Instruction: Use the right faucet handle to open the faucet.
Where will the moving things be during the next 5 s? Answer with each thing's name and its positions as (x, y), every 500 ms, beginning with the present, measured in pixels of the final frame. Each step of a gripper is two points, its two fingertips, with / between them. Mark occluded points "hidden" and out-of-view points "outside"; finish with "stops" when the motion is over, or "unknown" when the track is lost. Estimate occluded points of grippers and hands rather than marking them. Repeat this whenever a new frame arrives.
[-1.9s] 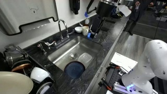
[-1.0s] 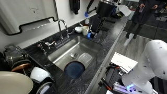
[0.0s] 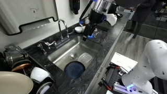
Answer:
gripper: (89, 35)/(84, 40) (83, 34)/(78, 39) (84, 31)/(78, 36) (80, 30)/(77, 36) (78, 28)/(76, 34) (77, 24)/(74, 30) (75, 25)/(73, 31) (74, 24)/(74, 30) (73, 24)/(74, 30) (74, 25)/(75, 30) (73, 27)/(74, 32)

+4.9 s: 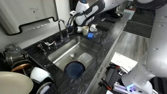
gripper: (73, 26)/(74, 32) (72, 26)/(73, 32) (74, 27)/(76, 32) (74, 29)/(75, 34) (74, 31)/(74, 34) (75, 32)/(75, 33) (76, 33)/(76, 33) (76, 33)/(76, 33) (77, 35)/(77, 35) (76, 34)/(76, 35) (76, 29)/(77, 32)

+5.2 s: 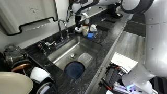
gripper: (77, 27)/(78, 30) (77, 24)/(79, 28) (76, 27)/(78, 30) (75, 30)/(77, 33) (74, 31)/(76, 35) (74, 32)/(75, 34) (75, 33)/(75, 33) (75, 33)/(75, 33) (75, 33)/(75, 34) (75, 34)/(75, 35) (76, 28)/(77, 31)

